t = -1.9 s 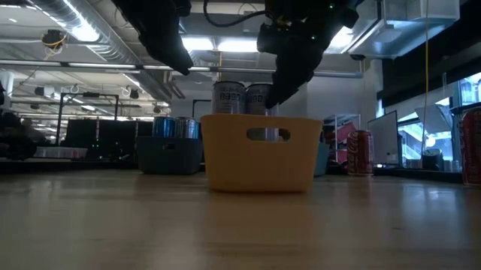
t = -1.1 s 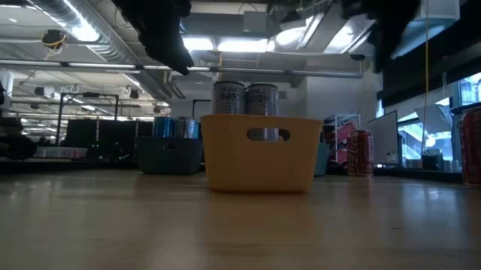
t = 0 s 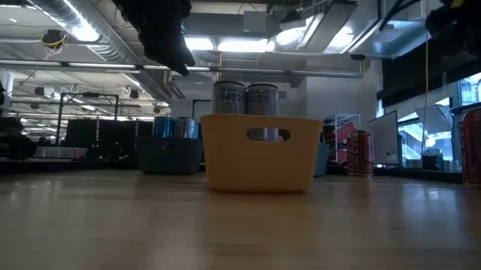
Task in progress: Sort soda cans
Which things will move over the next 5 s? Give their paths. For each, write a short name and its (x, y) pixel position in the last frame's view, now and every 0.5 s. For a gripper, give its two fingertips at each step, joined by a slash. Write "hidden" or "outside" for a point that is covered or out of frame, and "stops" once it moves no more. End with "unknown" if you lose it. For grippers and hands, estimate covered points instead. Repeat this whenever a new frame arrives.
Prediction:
silver Celsius can with green palm tree: hidden hidden hidden hidden hidden (370, 56) (289, 33) (264, 34) (256, 26) (253, 36) (271, 90)
robot's left gripper: (188, 74)/(193, 66) (187, 74)/(193, 66) (187, 75)/(193, 66) (187, 74)/(193, 66) (188, 73)/(194, 64) (207, 45)/(211, 26) (222, 24)/(225, 13) (221, 21)/(221, 21) (224, 34)/(224, 34) (216, 43)/(216, 42) (196, 25)/(196, 25)
robot's right gripper: outside outside outside outside outside (385, 5)/(375, 30) (311, 11)/(305, 27) (296, 14)/(292, 30) outside/(277, 8) outside/(267, 8) (274, 50)/(271, 62)

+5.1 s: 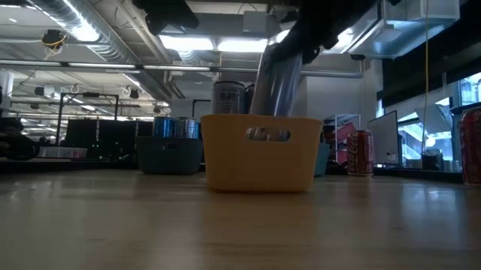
silver Celsius can with green palm tree: (274, 100) (272, 113) (269, 126) stops
robot's left gripper: (196, 25)/(196, 25) (195, 27)/(195, 27) (195, 28)/(195, 28) outside outside outside outside outside outside outside outside
robot's right gripper: (271, 61)/(269, 70) (268, 85)/(267, 91) (269, 80)/(267, 88) (319, 57)/(308, 67) (337, 103)/(328, 100) (340, 113)/(331, 108) (342, 112)/(330, 109) (341, 112)/(330, 109) stops

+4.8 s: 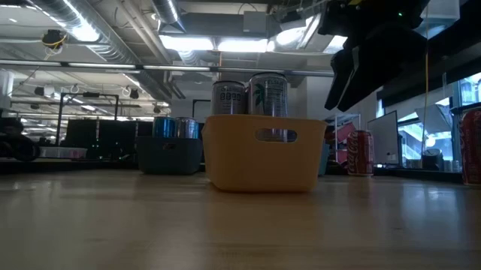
silver Celsius can with pink graphic: hidden (92, 39) (186, 42) (217, 86) (225, 118) (231, 127) (233, 127) stops
robot's left gripper: outside (68, 12)/outside (187, 22)/outside (203, 69)/(212, 53) (210, 99)/(221, 87) (223, 102)/(233, 90) (220, 103)/(232, 90) (211, 49)/(219, 25) (182, 57)/(187, 41) (184, 88)/(191, 84) (195, 92)/(194, 86)
robot's right gripper: (338, 109)/(327, 108) (339, 110)/(326, 107) (337, 111)/(324, 105) (336, 111)/(325, 105) (333, 109)/(323, 104) (330, 108)/(321, 103) (330, 108)/(321, 103) (335, 101)/(324, 97) (318, 109)/(316, 104) (313, 94)/(323, 89) (348, 107)/(365, 107)

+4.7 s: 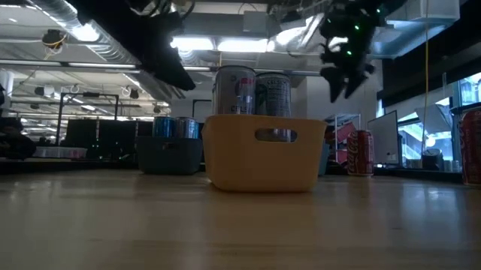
red Coca-Cola can: (360, 153) (360, 153) (360, 153) (356, 153) (355, 153) (355, 153) (354, 153) (348, 149) (320, 126) (303, 136) hidden
robot's left gripper: (189, 89)/(194, 88) (194, 92)/(193, 85) (194, 91)/(195, 83) (194, 91)/(195, 83) (193, 91)/(195, 83) (194, 91)/(192, 82) (194, 91)/(193, 82) (194, 91)/(193, 82) (196, 89)/(194, 80) (197, 97)/(196, 89) (197, 103)/(196, 95)
robot's right gripper: (333, 101)/(346, 97) (348, 114)/(366, 114) (349, 132)/(368, 133) (345, 137)/(364, 138) (341, 129)/(359, 130) (343, 133)/(363, 134) (345, 141)/(366, 142) (345, 141)/(362, 142) (313, 106)/(327, 109) (297, 123)/(311, 125) (299, 139)/(313, 139)

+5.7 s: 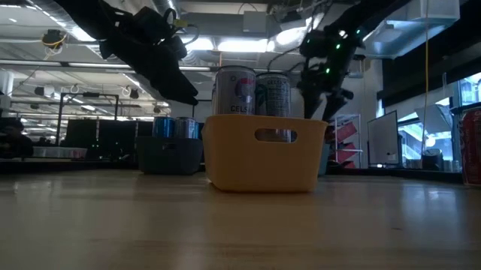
teal green plastic bin: (301, 158) (301, 158) (301, 158) (301, 158) (314, 159) (322, 160) stops
robot's right gripper: (307, 119)/(323, 119) (292, 117)/(309, 119) (298, 143)/(315, 140) (313, 148)/(326, 142) (342, 148)/(347, 137) (304, 106)/(315, 102) (251, 111)/(266, 114) (244, 130)/(259, 132) (242, 133)/(253, 134) (244, 119)/(254, 121) (268, 79)/(277, 84)

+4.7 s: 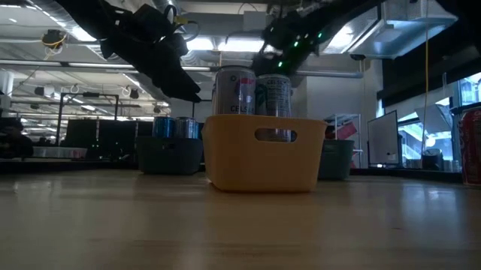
red Coca-Cola can: hidden (295, 93) (297, 110) (299, 131) (299, 140) hidden hidden hidden hidden hidden hidden
robot's right gripper: (249, 103)/(259, 106) (283, 72)/(293, 77) (285, 94)/(295, 98) (285, 115)/(297, 117) (285, 129)/(297, 130) (283, 129)/(297, 131) (297, 106)/(311, 110) (361, 86)/(372, 91) (423, 86)/(430, 87) (468, 98)/(475, 99) (467, 119)/(476, 119)

